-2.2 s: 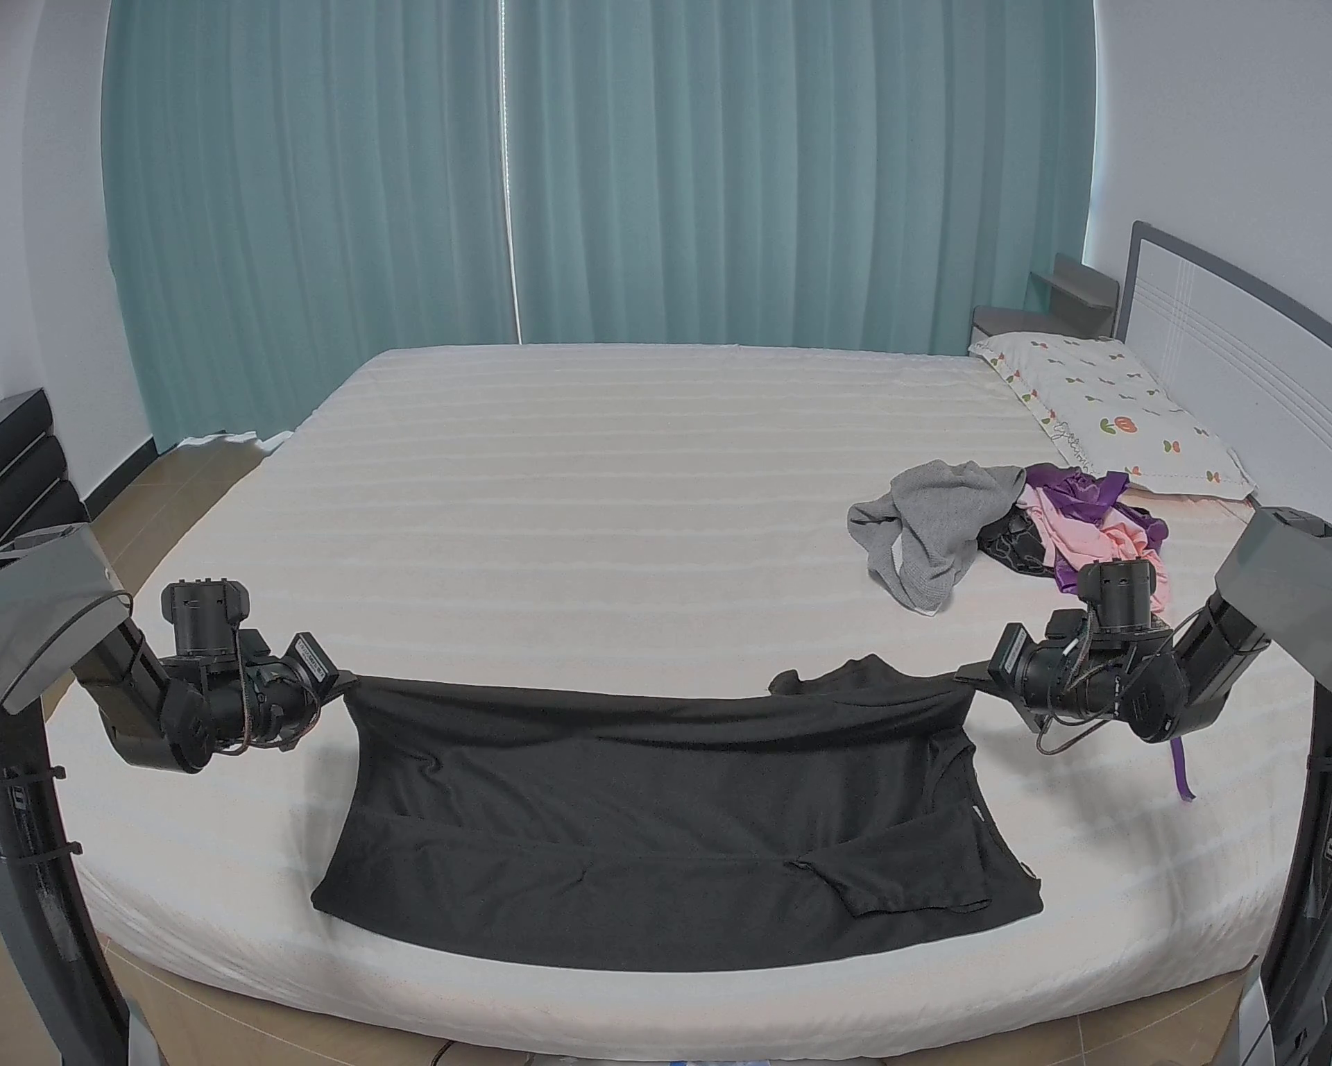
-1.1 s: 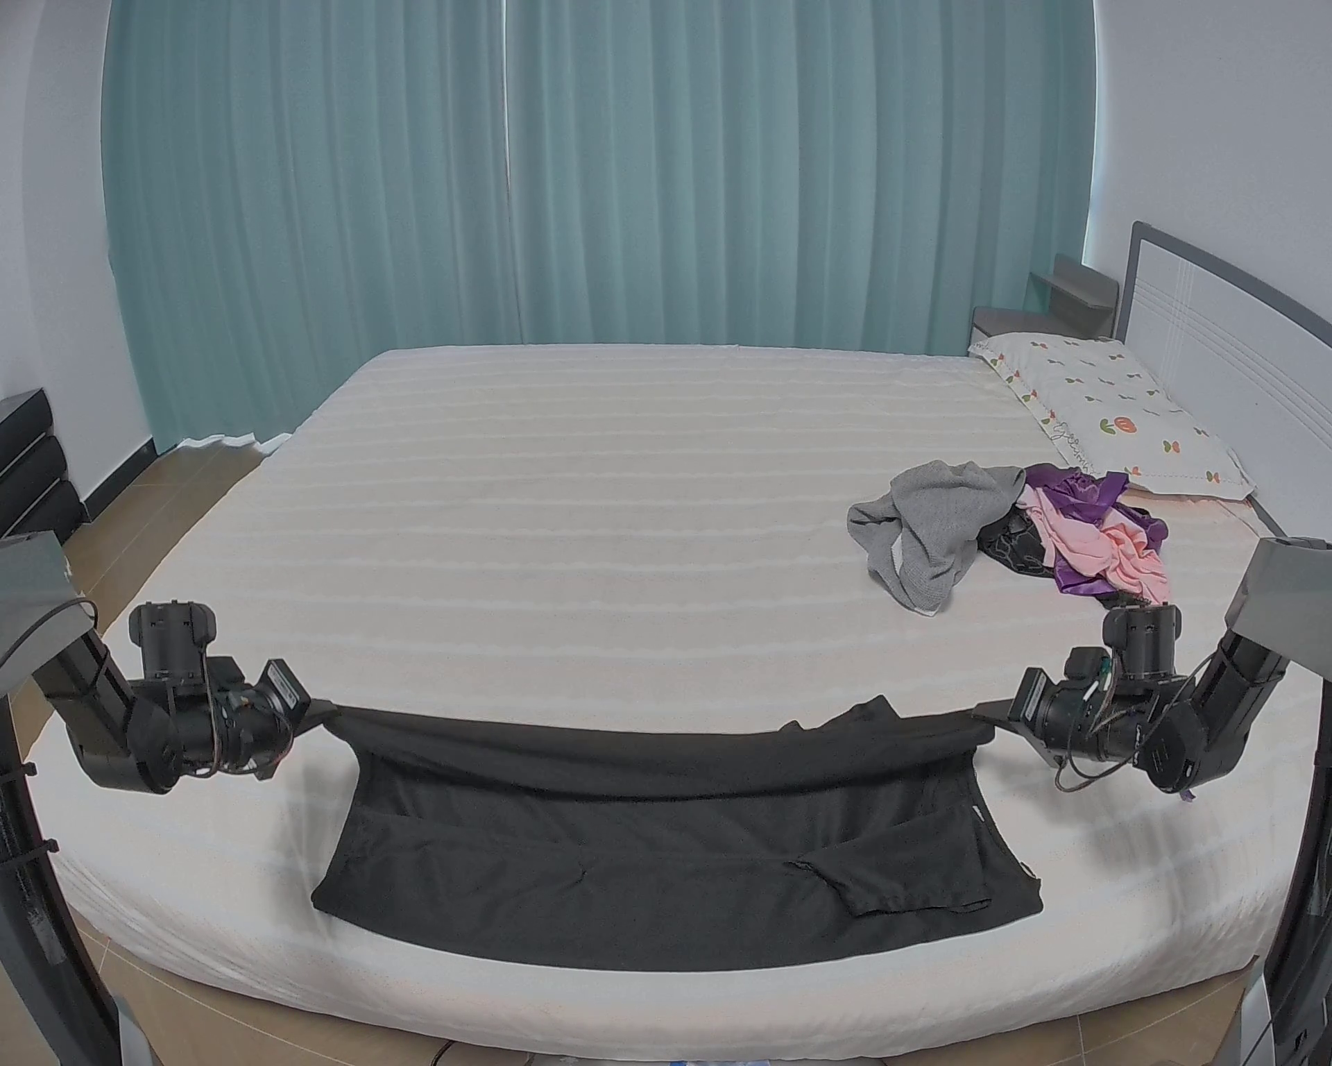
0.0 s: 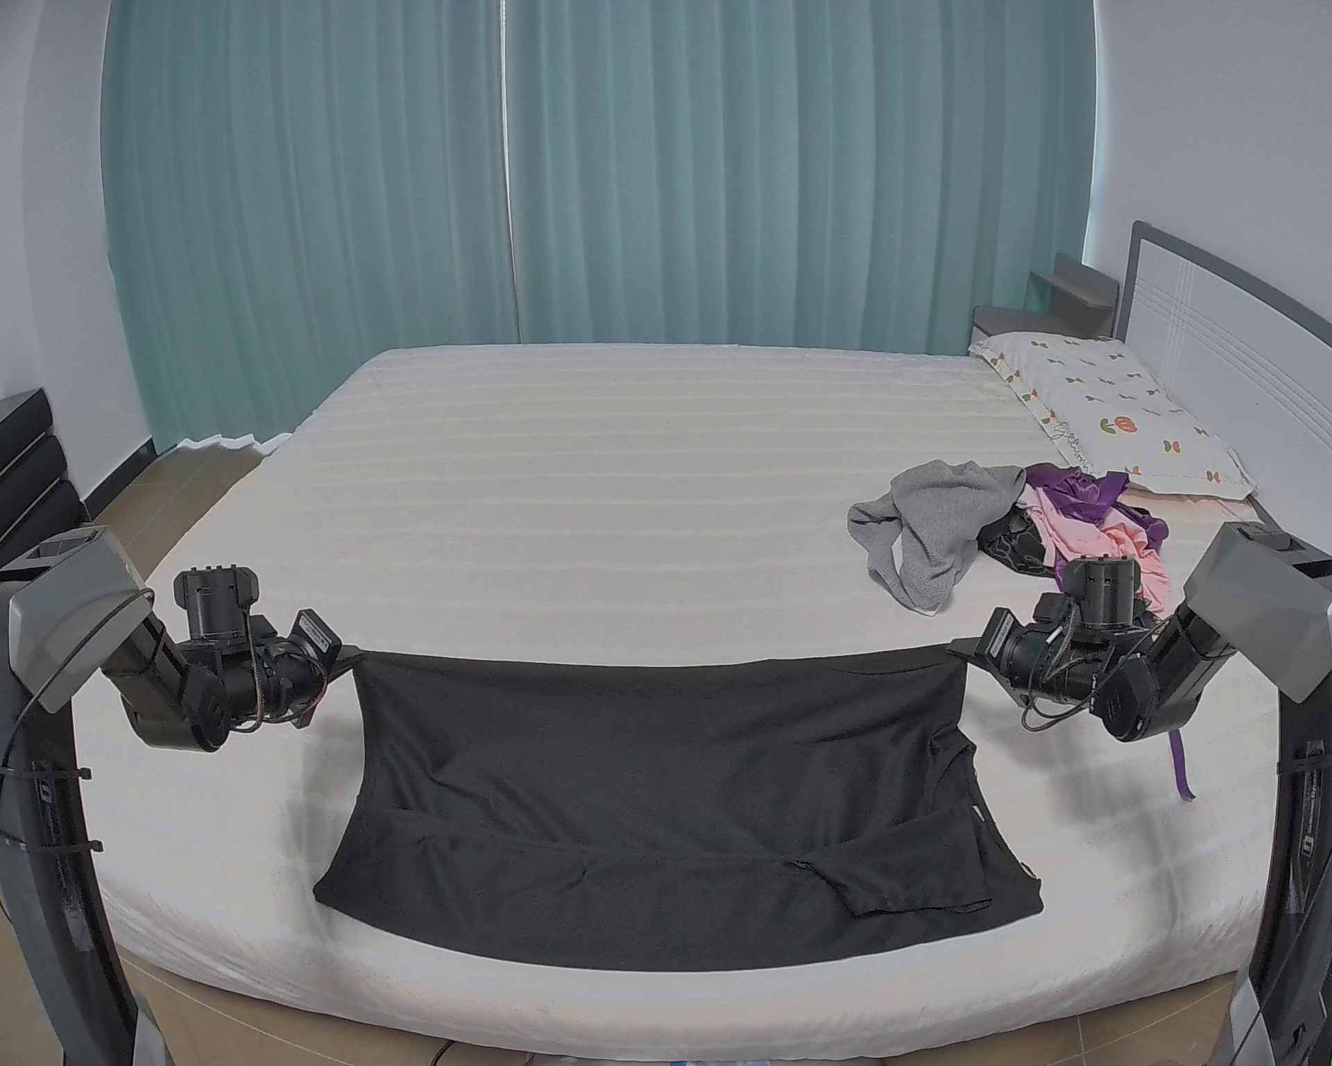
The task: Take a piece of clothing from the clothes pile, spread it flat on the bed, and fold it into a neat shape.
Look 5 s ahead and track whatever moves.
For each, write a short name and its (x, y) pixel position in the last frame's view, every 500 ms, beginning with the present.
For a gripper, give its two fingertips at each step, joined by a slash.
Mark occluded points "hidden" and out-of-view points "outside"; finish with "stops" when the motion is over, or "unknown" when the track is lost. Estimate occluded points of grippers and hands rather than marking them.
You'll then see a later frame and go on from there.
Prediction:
black T-shirt: (676, 808) (681, 835) stops
robot's left gripper: (358, 659)/(360, 655) (346, 713)/(349, 709) (335, 777)/(338, 774) (318, 809)/(358, 769) (312, 778)/(358, 724) (360, 746)/(413, 696) (372, 756)/(406, 731) (361, 740)/(364, 737) (362, 729)/(365, 726) stops
robot's right gripper: (954, 651)/(957, 654) (972, 718)/(974, 720) (980, 773)/(983, 775) (970, 795)/(992, 805) (968, 723)/(1013, 761) (944, 718)/(991, 763) (940, 726)/(987, 771) (941, 728)/(988, 773) (930, 719)/(977, 762) (956, 729)/(960, 733) (958, 719)/(971, 732)

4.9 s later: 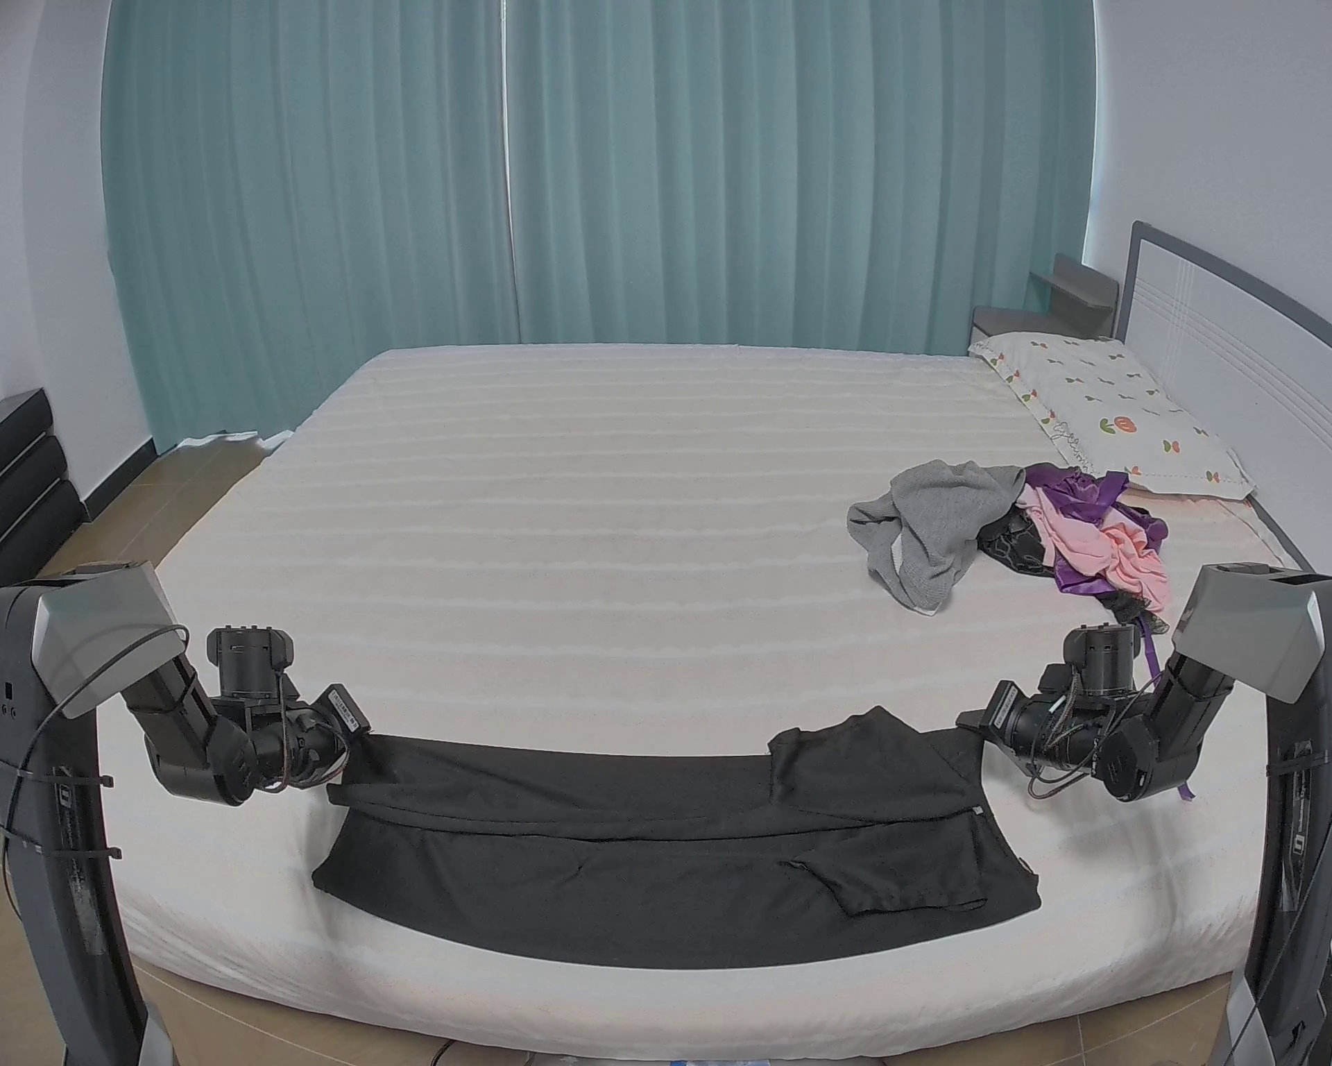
black T-shirt: (681, 845) (681, 845) (681, 845) (681, 845) (682, 845) (682, 845) (678, 830) (675, 818) (678, 829) (681, 839) (682, 846)
robot's left gripper: (362, 731)/(366, 728) (337, 756)/(383, 695) (328, 820)/(376, 751) (343, 806)/(375, 766) (347, 765)/(350, 761) (347, 761)/(350, 756) (347, 727)/(350, 723) (353, 631)/(355, 627) (357, 671)/(359, 667) (352, 728)/(355, 724) (352, 770)/(356, 766)
robot's right gripper: (963, 723)/(967, 727) (954, 696)/(995, 749) (974, 715)/(1017, 774) (970, 732)/(1018, 791) (938, 761)/(996, 814) (940, 781)/(964, 803) (956, 754)/(959, 757) (951, 643)/(954, 646) (956, 684)/(959, 687) (967, 754)/(970, 757) (971, 795)/(974, 797)

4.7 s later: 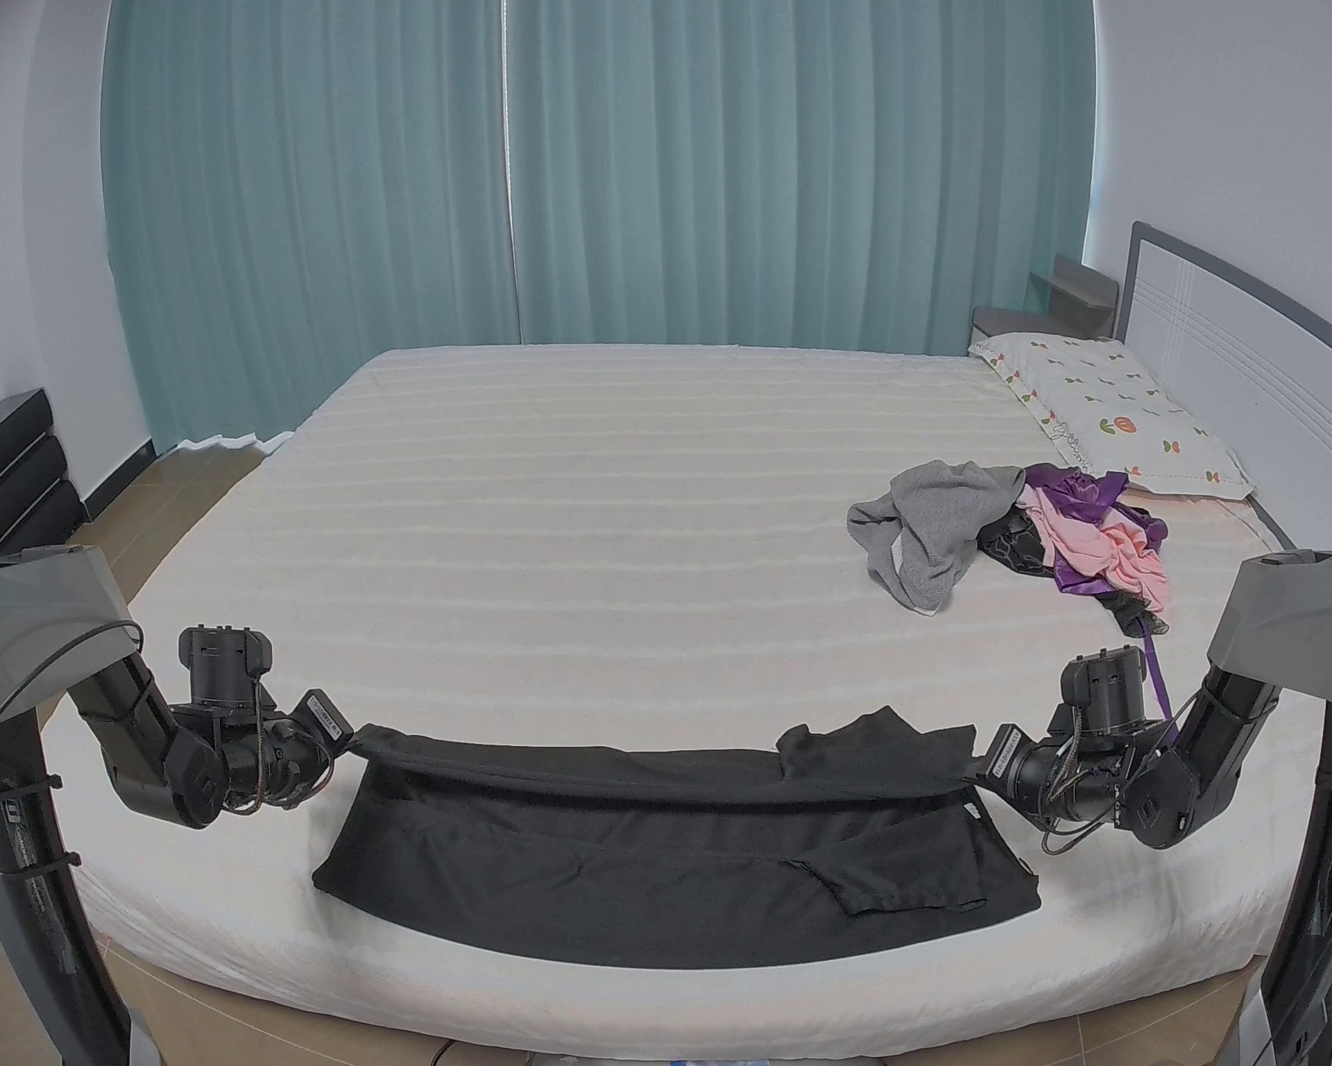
robot's left gripper: (350, 744)/(353, 740) (352, 783)/(356, 779) (352, 802)/(358, 797) (325, 801)/(378, 741) (344, 754)/(396, 695) (363, 746)/(381, 728) (357, 733)/(360, 729) (350, 731)/(353, 727) (350, 731)/(352, 727) (352, 717)/(355, 713) (332, 751)/(377, 688)
robot's right gripper: (969, 776)/(973, 779) (972, 804)/(976, 807) (963, 819)/(975, 826) (953, 747)/(1013, 792) (951, 698)/(1000, 753) (949, 714)/(997, 769) (946, 724)/(972, 752) (969, 730)/(971, 733) (987, 731)/(989, 733) (986, 731)/(989, 734) (967, 707)/(1011, 763)

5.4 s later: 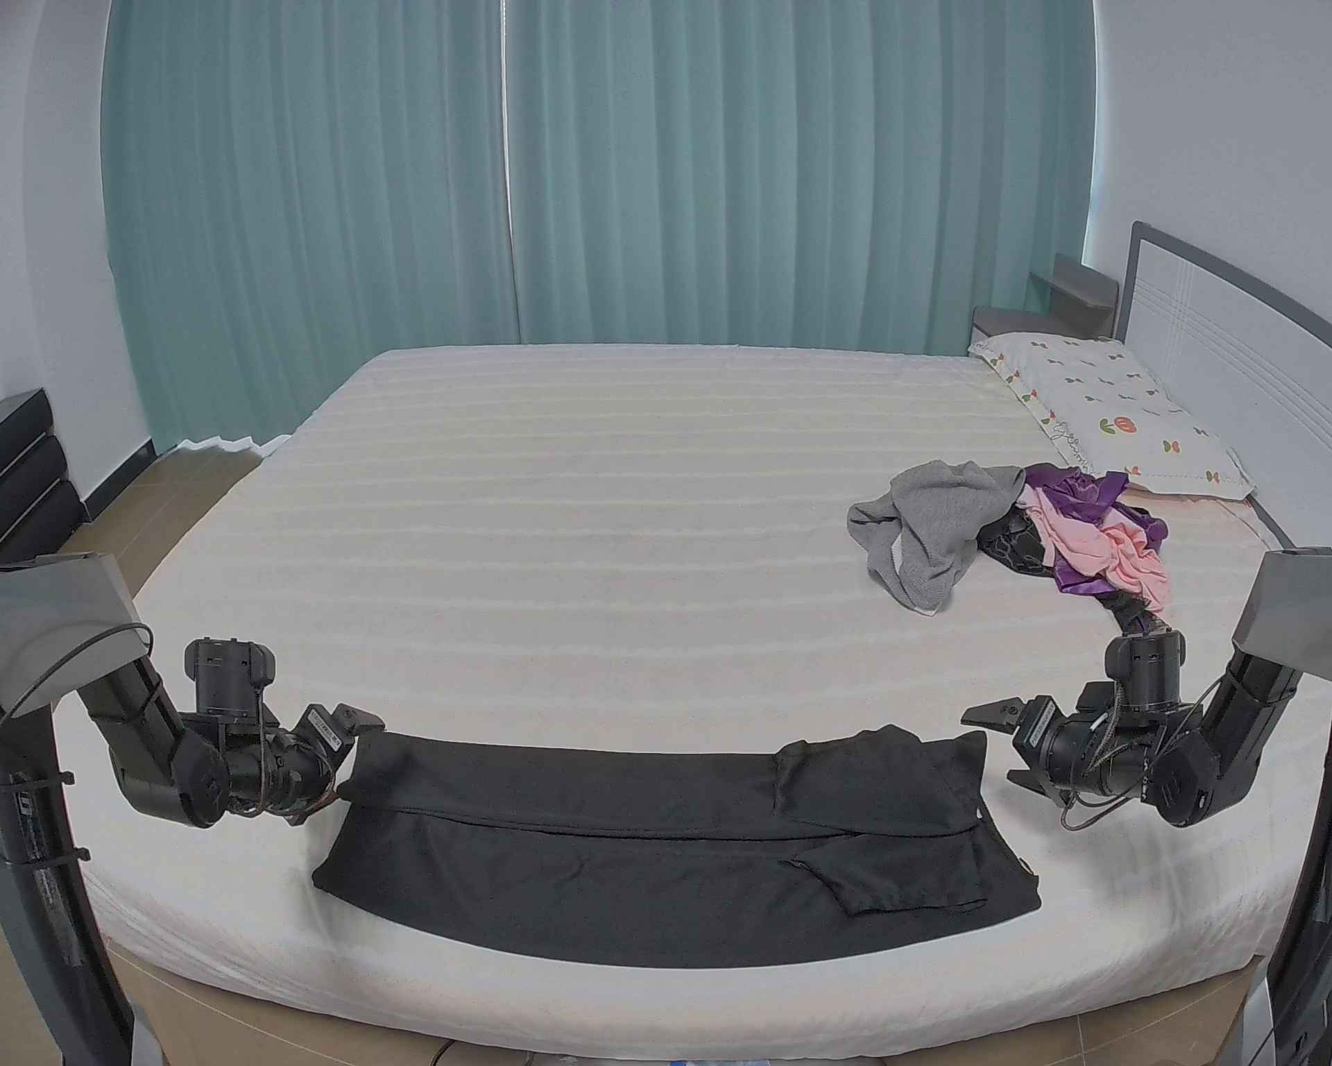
black T-shirt: (679, 845) (679, 808) stops
robot's left gripper: (335, 793)/(380, 727) (325, 835)/(375, 774) (328, 834)/(381, 776) (342, 829)/(346, 825) (329, 845)/(334, 843) (327, 847)/(331, 845) (330, 847)/(334, 845) (330, 847)/(334, 844) (330, 845)/(334, 842) (323, 844)/(327, 841) (319, 853)/(323, 851)
robot's right gripper: (966, 721)/(1011, 776) (956, 734)/(1002, 788) (955, 733)/(1001, 787) (956, 731)/(1002, 786) (958, 729)/(1003, 783) (963, 753)/(1012, 805) (977, 805)/(1026, 853) (972, 823)/(1024, 869) (995, 840)/(1003, 848) (1016, 823)/(1019, 826) (1023, 843)/(1027, 846)

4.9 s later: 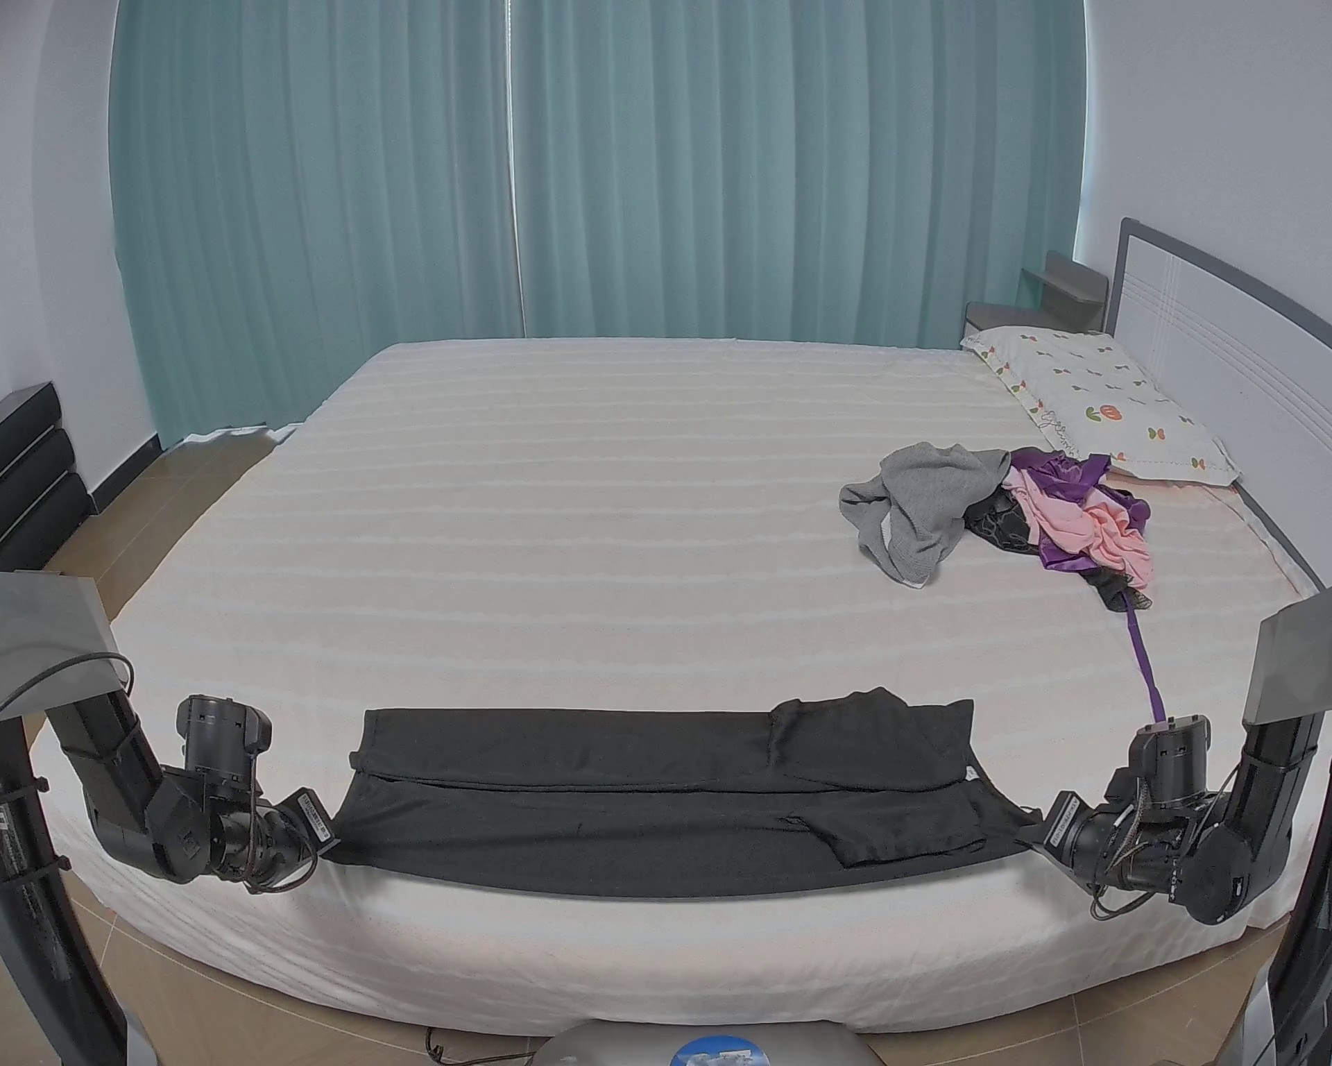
black T-shirt: (681, 799) (683, 812) (684, 821) stops
robot's left gripper: (319, 846)/(323, 844) (319, 872)/(324, 869) (320, 883)/(327, 879) (295, 883)/(365, 840) (309, 792)/(364, 729) (334, 794)/(380, 724) (335, 797)/(381, 728) (335, 801)/(382, 732) (335, 801)/(382, 733) (335, 806)/(388, 742) (359, 783)/(375, 764)
robot's right gripper: (1022, 837)/(1026, 840) (1031, 858)/(1034, 861) (1029, 876)/(1033, 878) (1015, 808)/(1072, 845) (964, 754)/(1016, 791) (911, 740)/(962, 765) (927, 770)/(936, 774) (953, 773)/(956, 774) (964, 790)/(967, 791) (954, 801)/(981, 809) (940, 786)/(999, 816)

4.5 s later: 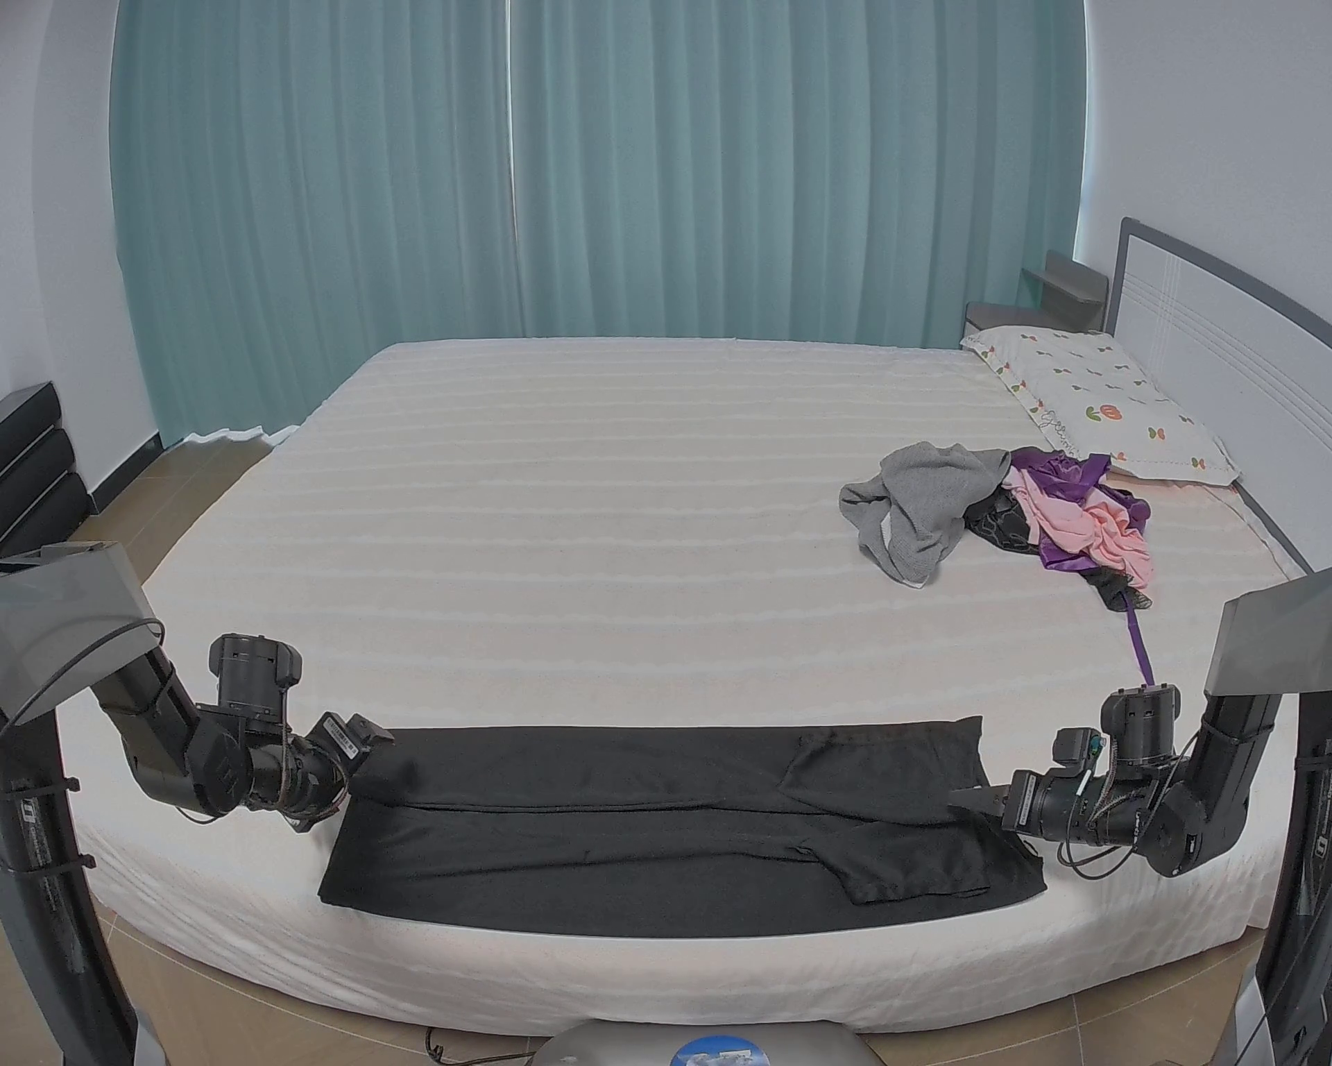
robot's left gripper: (335, 806)/(388, 742) (359, 783)/(375, 764) (358, 767)/(361, 763) (358, 767)/(361, 763) (358, 766)/(361, 763) (354, 720)/(357, 715) (340, 689)/(343, 685) (341, 766)/(344, 762) (347, 796)/(351, 793) (346, 798)/(349, 794) (327, 833)/(383, 779)
robot's right gripper: (954, 801)/(981, 809) (940, 786)/(999, 816) (909, 780)/(974, 819) (908, 782)/(977, 820) (934, 804)/(945, 810) (944, 700)/(947, 703) (953, 703)/(956, 706) (966, 769)/(969, 772) (967, 783)/(971, 785) (973, 786)/(976, 788) (943, 761)/(1008, 795)

